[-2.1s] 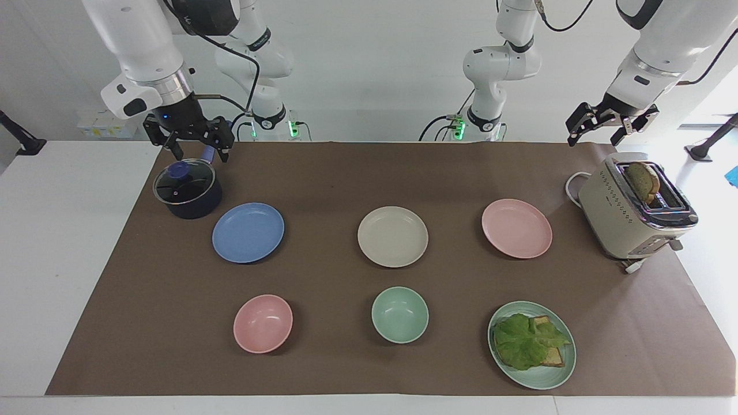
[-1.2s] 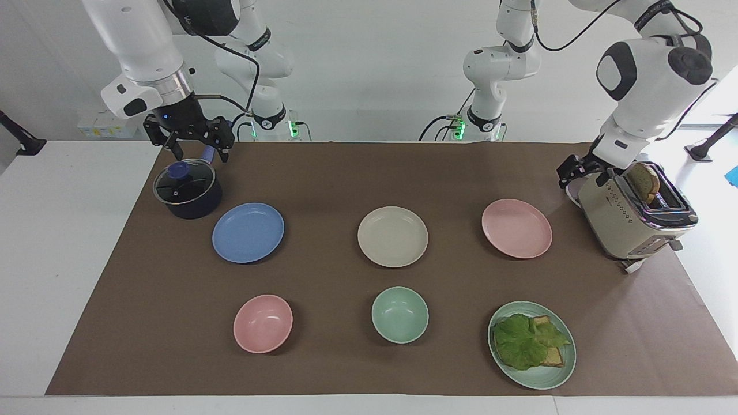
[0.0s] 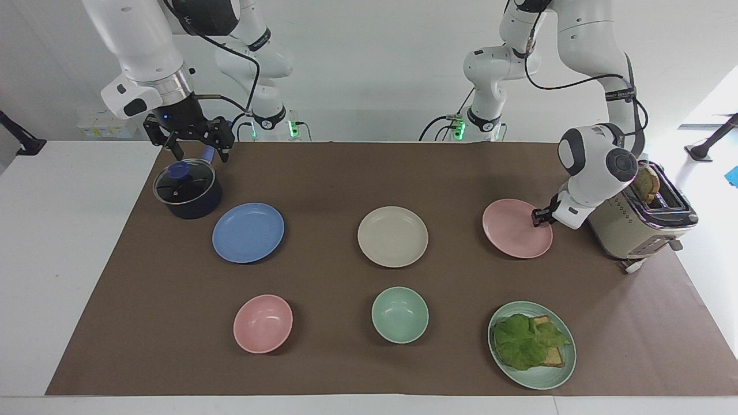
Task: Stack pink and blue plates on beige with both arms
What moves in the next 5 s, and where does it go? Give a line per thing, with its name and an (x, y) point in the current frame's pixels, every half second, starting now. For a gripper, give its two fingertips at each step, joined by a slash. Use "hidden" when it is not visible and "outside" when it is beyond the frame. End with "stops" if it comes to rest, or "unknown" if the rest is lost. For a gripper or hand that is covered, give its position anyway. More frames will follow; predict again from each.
pink plate: (517, 228) (517, 227) (505, 217) (458, 217) (398, 228) (393, 234) stops
blue plate: (248, 232) (248, 232) (248, 232) (248, 232) (248, 232) (248, 232) (248, 232) (248, 232) (248, 232) (251, 232) (262, 235)
robot's left gripper: (537, 224)/(550, 222) (544, 218)/(548, 218) (541, 204)/(543, 204) (479, 202)/(480, 202) (426, 216)/(428, 216) (429, 223)/(448, 219) (536, 236)/(569, 232) (574, 186)/(614, 184) (576, 180)/(617, 178) stops
robot's right gripper: (182, 157)/(224, 159) (182, 157)/(224, 159) (182, 157)/(224, 159) (182, 157)/(224, 159) (182, 157)/(224, 159) (181, 171)/(223, 173) (180, 208)/(220, 208) (198, 240)/(233, 237) (198, 247)/(228, 240) (214, 246)/(224, 244) (228, 242)/(229, 241)

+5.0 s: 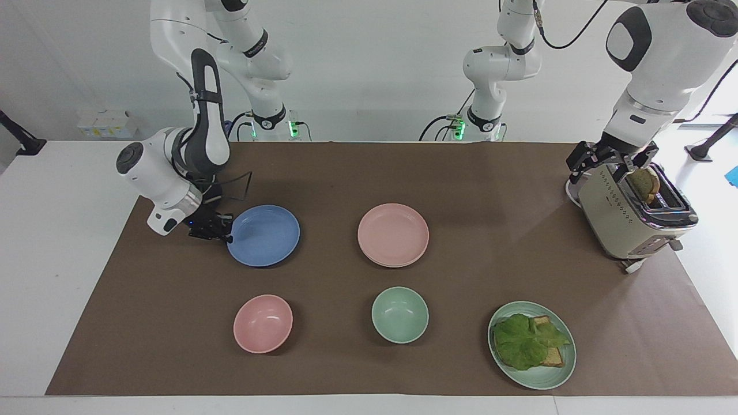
blue plate: (263, 235) (297, 226) (343, 213) (378, 214) (387, 226) (392, 227) stops
robot's right gripper: (228, 242)/(230, 241) (245, 232)/(247, 232) (306, 219)/(308, 219) (341, 219)/(343, 219) (352, 231)/(353, 231) (357, 232)/(359, 232) (352, 235)/(365, 231) (332, 235)/(364, 226) (256, 212)/(293, 207) (204, 169)/(245, 170) (191, 157)/(233, 159)

